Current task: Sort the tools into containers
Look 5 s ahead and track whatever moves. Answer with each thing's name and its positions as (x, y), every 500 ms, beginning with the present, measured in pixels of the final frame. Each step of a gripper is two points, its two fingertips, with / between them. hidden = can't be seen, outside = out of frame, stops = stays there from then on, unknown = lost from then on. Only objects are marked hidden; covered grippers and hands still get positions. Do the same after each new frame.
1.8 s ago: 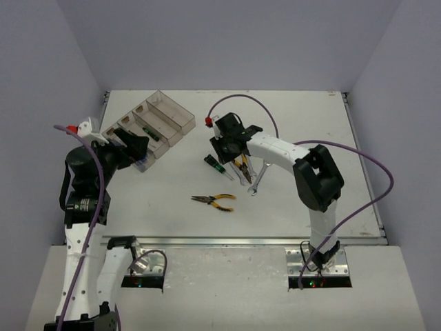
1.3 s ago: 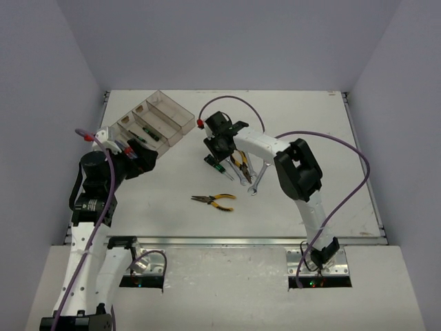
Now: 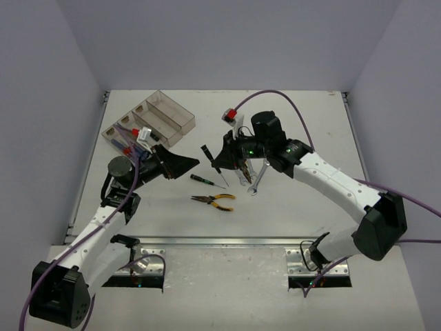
green and black screwdriver: (214, 165) (214, 172) (189, 149) (139, 120) (142, 130) stops
green and black screwdriver: (207, 181) (205, 188) (204, 194) (204, 194) (204, 194) (204, 194) (202, 191) (206, 181) (216, 166) (214, 168) (193, 157)
robot's left gripper: (190, 157)/(197, 160) (207, 155)/(209, 157) (186, 122)/(188, 121) (121, 112)/(122, 111) (124, 128)/(136, 114) (125, 134)/(144, 121) (132, 160)/(153, 152) (137, 160)/(158, 154) (178, 171)/(188, 169) (199, 156)/(203, 157) (195, 130)/(196, 129)
robot's right gripper: (213, 163)/(214, 163) (211, 173)/(211, 172) (218, 170)/(234, 159) (240, 179)/(260, 168) (237, 187)/(256, 176) (202, 188)/(209, 179) (205, 192)/(209, 186) (207, 183)/(207, 183) (220, 170)/(220, 170) (212, 176)/(212, 176) (219, 173)/(237, 162)

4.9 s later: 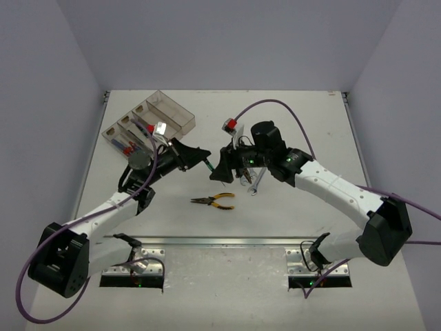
green and black screwdriver: (213, 169) (143, 127) (140, 133) stops
yellow-handled pliers: (214, 201) (214, 201) (214, 201) (214, 201) (214, 201) (213, 201) (212, 197) (208, 196) (201, 178) (181, 137) (187, 139)
robot's left gripper: (208, 151)/(209, 151) (133, 116)/(135, 115) (123, 131)/(138, 116) (135, 135)/(156, 126) (141, 160)/(163, 157) (142, 159)/(165, 158) (142, 158)/(165, 158) (141, 158)/(163, 157) (137, 158)/(160, 156) (137, 160)/(160, 156) (164, 157)/(179, 152)
robot's right gripper: (210, 177)/(218, 169) (245, 175)/(267, 166) (249, 180)/(271, 171) (243, 175)/(252, 171) (224, 189)/(230, 184) (221, 201)/(225, 194) (221, 196)/(221, 196) (220, 198)/(220, 198) (215, 182)/(215, 182) (189, 139)/(189, 139) (196, 144)/(196, 144)

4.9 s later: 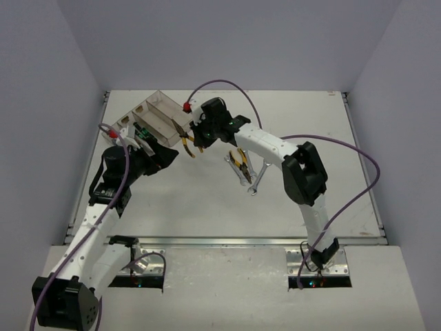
yellow-handled pliers: (187, 138) (190, 145) (193, 151) (185, 147) (167, 122) (161, 127) stops
robot's left gripper: (161, 157)/(177, 152) (187, 148)/(192, 148) (194, 149)/(195, 148) (184, 141)/(186, 140) (146, 104)/(148, 103) (149, 118)/(155, 112) (143, 109)/(159, 93) (135, 148)/(159, 146) (140, 159)/(164, 158) stops
robot's right gripper: (195, 142)/(195, 142) (199, 151)/(199, 151) (200, 160)/(200, 160) (201, 162)/(219, 150) (244, 169)/(266, 160) (246, 173)/(268, 165) (240, 172)/(260, 164) (237, 153)/(243, 151) (240, 157)/(243, 157) (242, 159)/(245, 158) (243, 162)/(245, 161)

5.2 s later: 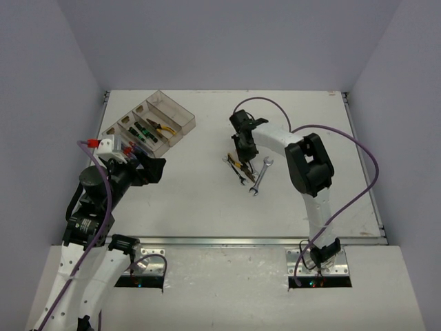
yellow-handled pliers: (241, 165) (242, 163) (240, 158) (236, 154) (233, 155) (227, 154) (193, 137) (163, 119) (162, 125) stops
robot's left gripper: (141, 159)/(165, 159) (143, 159)/(166, 158) (187, 181)/(198, 182) (222, 164)/(232, 167) (239, 158)/(243, 159) (239, 160)/(240, 160) (193, 128)/(195, 127) (160, 115)/(161, 114) (153, 119)/(158, 114) (150, 116)/(167, 103) (133, 136)/(154, 128)
robot's right gripper: (243, 161)/(245, 161) (244, 160)/(244, 160) (243, 148)/(243, 148) (238, 149)/(238, 149) (234, 150)/(234, 150) (229, 148)/(243, 149) (256, 144)/(278, 147) (261, 159)/(284, 160) (260, 163)/(282, 163) (260, 164)/(282, 164) (263, 171)/(283, 175)

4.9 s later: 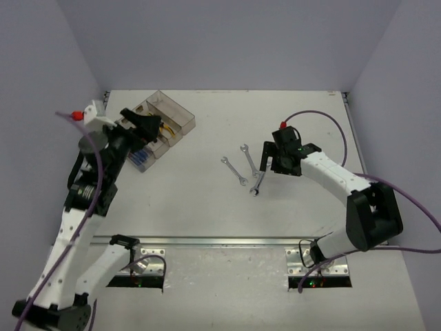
large silver wrench: (261, 177) (261, 177) (261, 177) (263, 181) (264, 183) (265, 184) (265, 184) (268, 186) (270, 188) stops
robot's left gripper: (138, 127)/(158, 117) (142, 162)/(165, 158) (144, 161)/(166, 160) (144, 161)/(166, 160) (143, 161)/(166, 160) (143, 161)/(165, 160) (143, 161)/(166, 161) (144, 161)/(166, 161) (146, 161)/(168, 161) stops
robot's right gripper: (263, 169)/(285, 172) (262, 173)/(275, 176) (260, 169)/(270, 171) (262, 179)/(268, 181) (262, 186)/(269, 188) (262, 185)/(267, 186) (263, 183)/(268, 185) (265, 184)/(265, 184) (269, 186)/(269, 186) stops

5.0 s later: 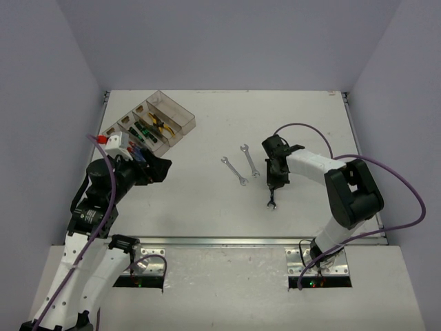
large silver wrench: (272, 188) (264, 181) (248, 179) (242, 179) (229, 166) (195, 129) (173, 108) (171, 113) stops
robot's left gripper: (149, 162)/(171, 161) (198, 178)/(211, 177) (226, 163)/(235, 162) (239, 163)/(244, 161) (241, 161)/(242, 161) (184, 104)/(184, 104) (165, 100)/(165, 100) (155, 102)/(165, 91) (148, 99)/(164, 83) (162, 157)/(183, 152) (152, 165)/(175, 166)
robot's right gripper: (272, 187)/(272, 187) (265, 181)/(265, 181) (248, 179)/(248, 179) (239, 179)/(239, 179) (232, 178)/(245, 174) (261, 173)/(285, 172) (261, 184)/(284, 181) (259, 185)/(281, 182) (255, 187)/(277, 184) (243, 160)/(255, 157) (248, 161)/(250, 160)

